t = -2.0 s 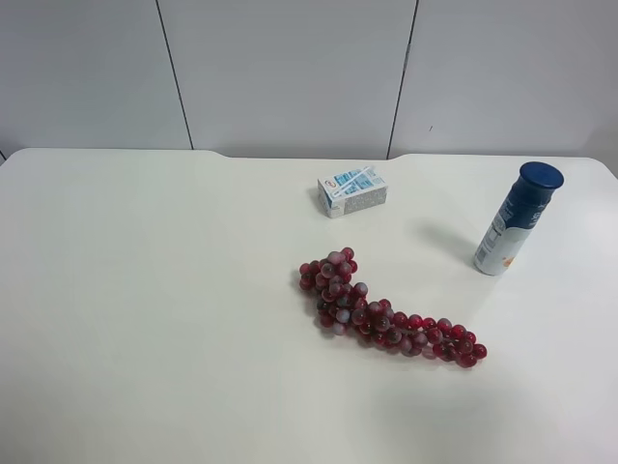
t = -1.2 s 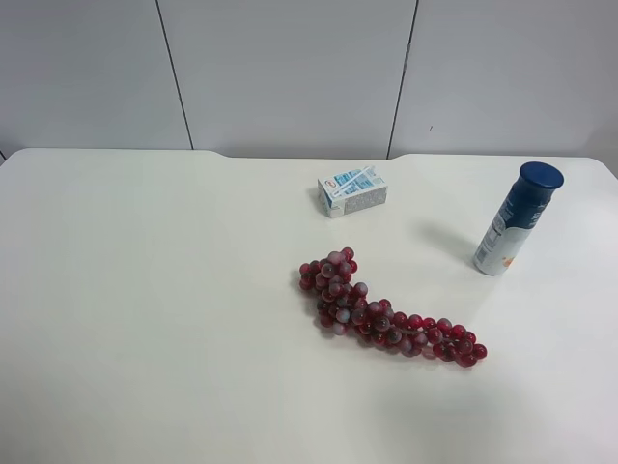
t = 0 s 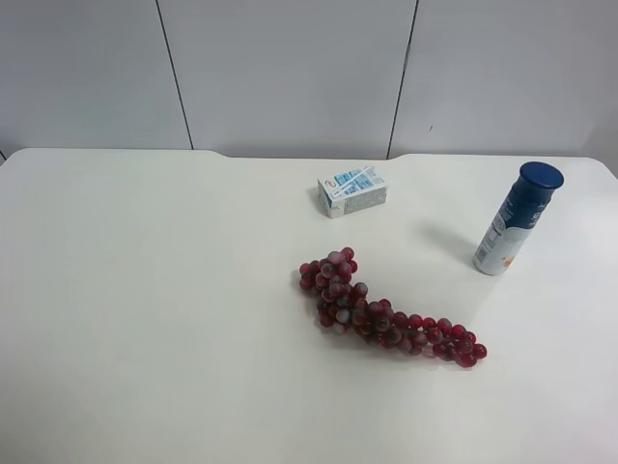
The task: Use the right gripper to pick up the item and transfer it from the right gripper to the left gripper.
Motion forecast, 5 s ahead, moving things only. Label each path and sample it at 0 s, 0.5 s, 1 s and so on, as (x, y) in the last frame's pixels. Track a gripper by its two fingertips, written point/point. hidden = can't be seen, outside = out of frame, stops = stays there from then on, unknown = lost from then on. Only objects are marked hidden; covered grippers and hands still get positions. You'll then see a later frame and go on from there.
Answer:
blue and white bottle: (517, 219) (517, 219) (517, 219) (517, 219) (516, 219) (507, 210) (476, 174) (402, 172) (315, 184) (247, 183) (180, 183)
right gripper: outside (560, 129)/(616, 127) (517, 170)/(606, 165) (498, 203)/(581, 196) (490, 216)/(556, 209) (494, 205)/(536, 200) (464, 166)/(507, 164) (393, 160)/(439, 154) (307, 169)/(357, 161) (239, 165)/(293, 161) (171, 160)/(230, 160)

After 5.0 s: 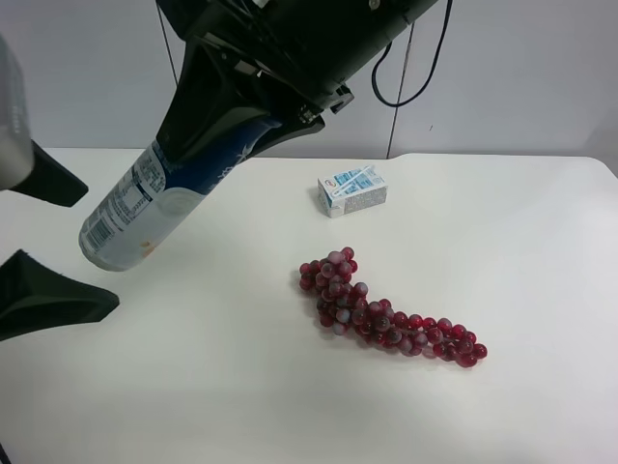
blue and white bottle: (180, 183) (172, 176) (174, 175) (188, 174) (188, 174) (188, 174) (189, 173) (190, 172) (191, 169) (192, 165) (190, 156)
left gripper: (118, 302)/(87, 190) (161, 286)/(129, 175) (163, 265)/(139, 190) (159, 263)/(138, 196) (160, 263)/(138, 196) (160, 262)/(138, 195) (161, 261)/(139, 194) (162, 260)/(140, 193) (164, 257)/(142, 190) (167, 255)/(143, 188) (168, 247)/(143, 183)
right gripper: (171, 160)/(230, 160) (159, 152)/(219, 156) (156, 151)/(217, 155) (152, 162)/(261, 148) (241, 119)/(339, 112) (349, 57)/(431, 62) (574, 246)/(598, 157) outside outside outside outside

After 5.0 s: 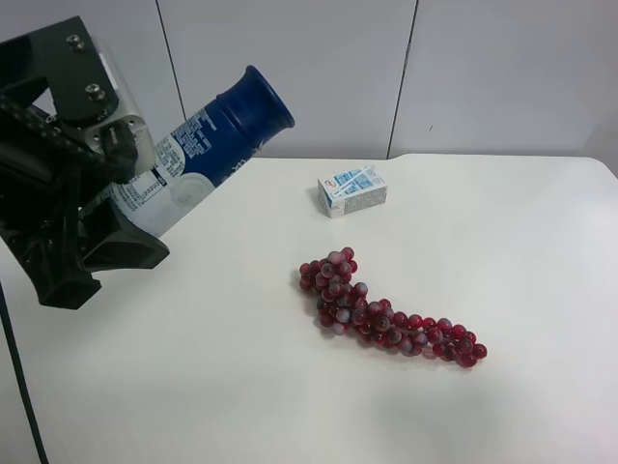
blue and white bottle: (192, 160) (171, 99) (79, 95) (43, 157) (77, 206) (100, 238) (91, 246) stops
left gripper: (168, 252)/(143, 187) (174, 188)/(138, 147) (103, 164)/(60, 141) (69, 210)/(24, 195) (103, 244)/(60, 235) (119, 265)/(77, 255) (124, 275)/(64, 255) outside outside outside outside

